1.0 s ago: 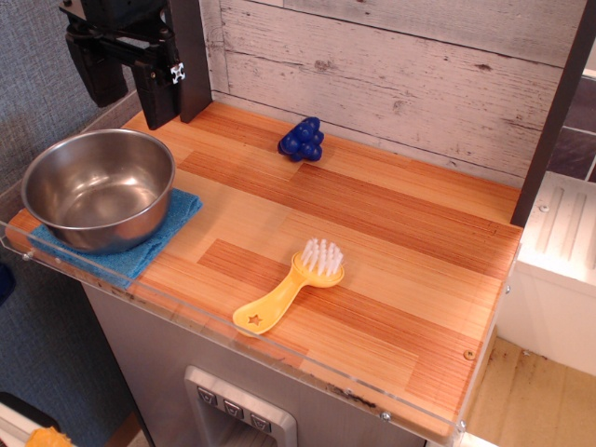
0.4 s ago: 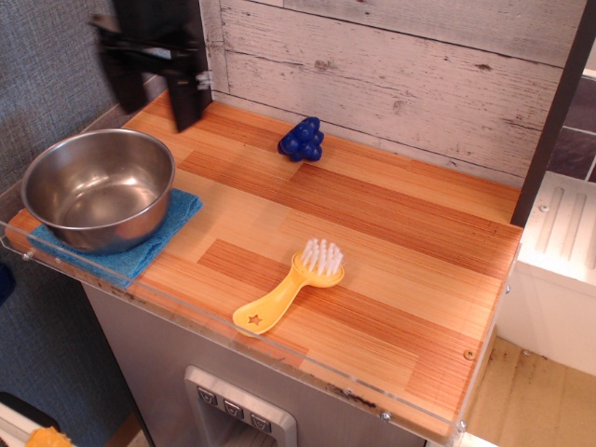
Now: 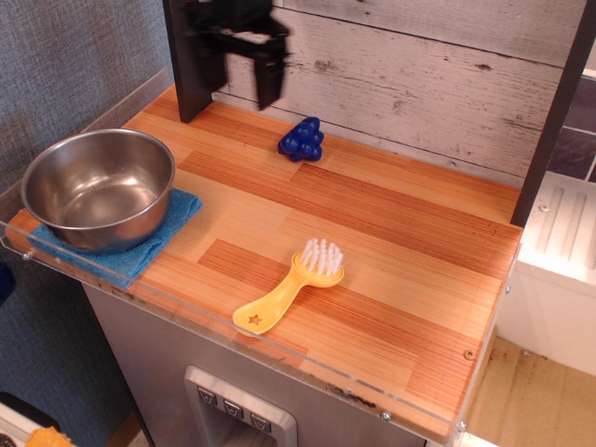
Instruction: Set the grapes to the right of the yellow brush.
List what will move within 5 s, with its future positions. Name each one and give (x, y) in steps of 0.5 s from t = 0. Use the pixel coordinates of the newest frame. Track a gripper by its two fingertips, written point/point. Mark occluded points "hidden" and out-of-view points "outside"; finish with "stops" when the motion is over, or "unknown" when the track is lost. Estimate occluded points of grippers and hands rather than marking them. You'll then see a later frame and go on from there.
blue toy grapes: (302, 141) (302, 141) (301, 140) (301, 140) (303, 114) (322, 192) (342, 271) (347, 315) (342, 334) stops
black robot gripper: (213, 88)/(267, 106) (252, 112)/(304, 130) (265, 124)/(310, 139) (278, 136)/(315, 147) (281, 113)/(316, 123) (304, 185)/(335, 206) (326, 258)/(355, 290) (343, 281)/(373, 324) (355, 272)/(389, 325) (297, 202)/(342, 247) (196, 136)/(251, 169)

